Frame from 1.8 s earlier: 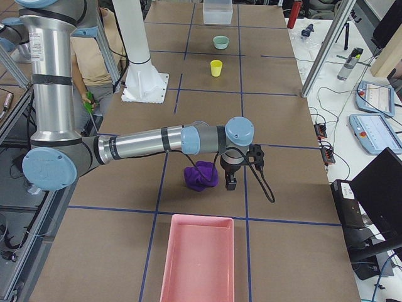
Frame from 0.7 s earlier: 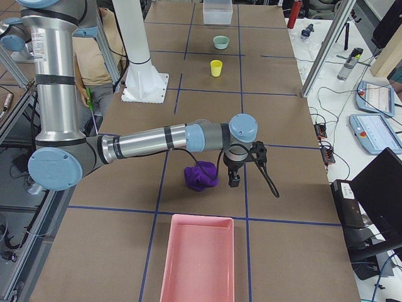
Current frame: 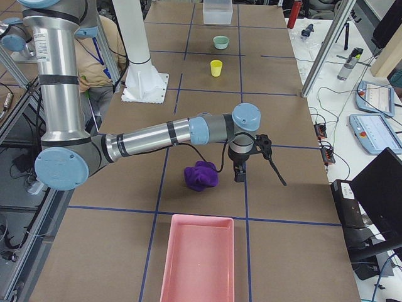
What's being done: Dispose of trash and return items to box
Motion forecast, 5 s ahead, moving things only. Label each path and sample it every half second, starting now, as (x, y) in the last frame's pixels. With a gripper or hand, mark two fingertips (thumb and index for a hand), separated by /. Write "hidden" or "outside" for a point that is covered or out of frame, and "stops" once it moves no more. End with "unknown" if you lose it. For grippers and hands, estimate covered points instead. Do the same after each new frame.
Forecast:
yellow cup: (216, 68) (216, 68) (216, 68) (216, 68) (216, 68) (216, 68) (216, 67) (217, 64) (221, 50) (230, 18) (228, 4)
person's hand: (86, 78)/(84, 82) (90, 68)/(90, 72) (94, 59)/(96, 62) (97, 50)/(100, 54) (95, 47)/(99, 50) (94, 44)/(98, 47) (93, 42)/(98, 45) (94, 43)/(99, 47) (95, 45)/(100, 48) stops
robot's left gripper: outside (229, 3)/(227, 7) (224, 30)/(224, 35) (220, 50)/(221, 55) (216, 56)/(217, 61) (213, 60)/(214, 66) (212, 64)/(213, 70) (213, 68)/(213, 69) (223, 50)/(223, 51) (230, 18)/(230, 18) outside

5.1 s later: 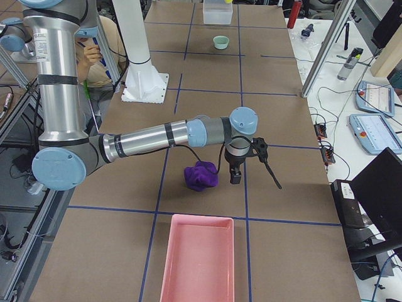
purple cloth: (201, 176) (201, 176) (201, 176) (201, 176) (201, 176) (201, 176) (202, 176) (202, 176) (214, 173) (206, 210) (198, 247)
yellow cup: (227, 1) (220, 2) (216, 11) (215, 14) stops
person's hand: (95, 46)/(100, 50) (95, 45)/(100, 49) (95, 46)/(100, 50) (95, 46)/(100, 50) (95, 47)/(100, 51) (95, 49)/(100, 53) (94, 53)/(99, 57) (92, 57)/(98, 60) (90, 77)/(93, 81) (89, 87)/(89, 91) (87, 96)/(86, 102)
robot's left gripper: outside (221, 2)/(220, 2) (216, 12)/(216, 12) (216, 13)/(215, 14) (223, 0)/(219, 4) outside outside outside outside outside/(228, 0) (230, 10)/(229, 15)
robot's right gripper: (230, 162)/(233, 182) (229, 164)/(232, 183) (228, 165)/(231, 185) (227, 165)/(230, 185) (223, 156)/(225, 175) (208, 159)/(210, 177) (199, 170)/(201, 187) (200, 176)/(200, 180) (215, 162)/(215, 163) (220, 187)/(220, 189) (202, 240)/(202, 242)

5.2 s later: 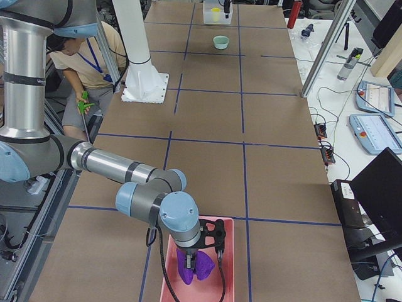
mint green bowl: (220, 42) (220, 42) (220, 42) (220, 42) (220, 42) (220, 42) (221, 31) (222, 18) hidden hidden hidden
robot's left gripper: (228, 16)/(227, 21) (224, 29)/(222, 33) (220, 35)/(219, 40) (220, 39)/(219, 44) (220, 41)/(219, 45) (219, 43)/(218, 45) (219, 42)/(219, 43) (222, 22)/(222, 22) outside outside outside
robot's right gripper: (195, 252)/(195, 254) (198, 238)/(197, 254) (210, 206)/(211, 231) (211, 203)/(212, 228) (211, 203)/(212, 228) (211, 203)/(212, 227) (211, 202)/(213, 227) (213, 196)/(215, 221) (216, 185)/(218, 209) stops

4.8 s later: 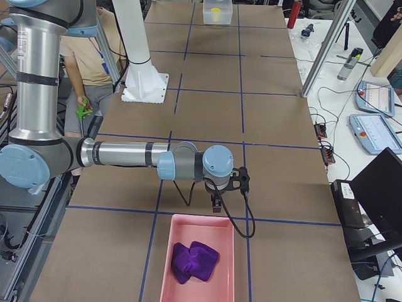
robot's right gripper: (215, 184)/(216, 207) (215, 184)/(216, 207) (215, 184)/(216, 206) (222, 181)/(224, 204) (221, 177)/(222, 200) (217, 174)/(219, 195) (214, 174)/(216, 195) (213, 174)/(214, 195) (212, 171)/(214, 192) (208, 161)/(211, 181) (202, 166)/(204, 187)

